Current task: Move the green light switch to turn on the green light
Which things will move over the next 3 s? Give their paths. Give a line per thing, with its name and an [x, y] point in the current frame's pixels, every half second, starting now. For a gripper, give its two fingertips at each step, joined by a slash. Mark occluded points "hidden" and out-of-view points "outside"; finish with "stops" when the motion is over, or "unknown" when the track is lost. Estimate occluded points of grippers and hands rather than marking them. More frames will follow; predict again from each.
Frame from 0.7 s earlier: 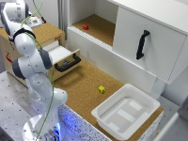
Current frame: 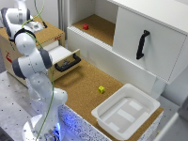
gripper: [22, 36]/[22, 36] [24, 39]/[24, 39] [23, 36]/[23, 36] [25, 29]/[20, 31] [35, 31]/[24, 34] [53, 41]/[41, 42] [71, 54]/[59, 52]

